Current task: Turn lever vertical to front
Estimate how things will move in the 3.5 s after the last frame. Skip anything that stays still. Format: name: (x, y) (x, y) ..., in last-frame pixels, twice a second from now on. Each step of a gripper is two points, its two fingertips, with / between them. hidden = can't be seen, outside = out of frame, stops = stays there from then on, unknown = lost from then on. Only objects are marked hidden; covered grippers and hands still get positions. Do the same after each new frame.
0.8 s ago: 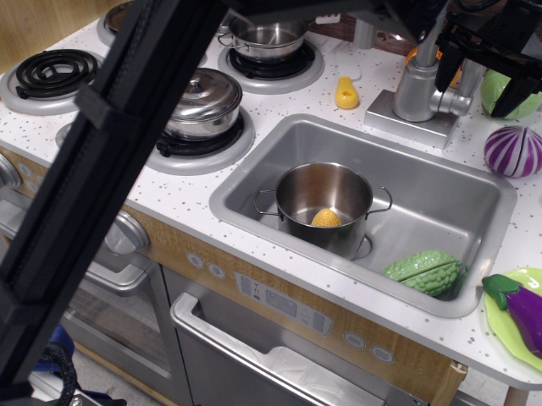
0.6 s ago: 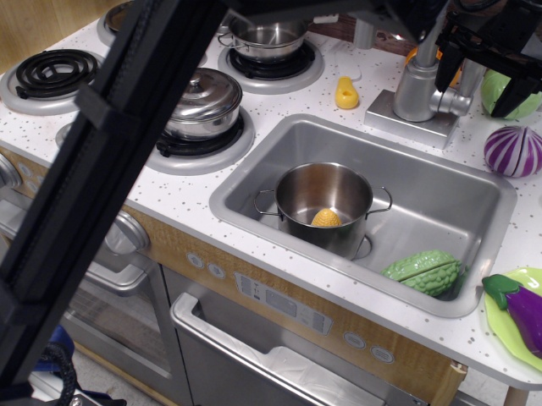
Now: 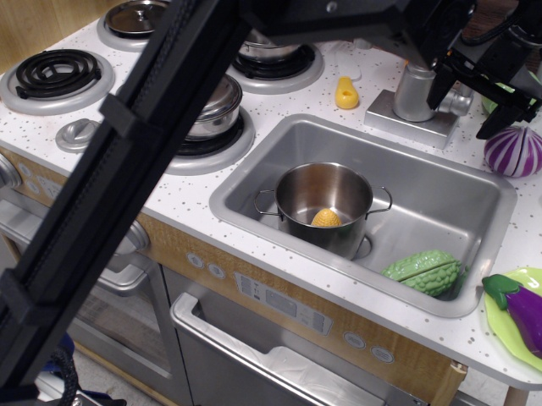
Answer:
silver faucet lever: (468, 81) (468, 81) (468, 81) (468, 81) (467, 81) (462, 96) (458, 108) (455, 118)
black robot gripper: (432, 107)/(480, 138) (443, 85)/(492, 113) (445, 64)/(494, 92) (452, 65)/(490, 85) (456, 71)/(484, 84) (444, 99)/(474, 111) (437, 119)/(467, 129) (432, 133)/(463, 142)

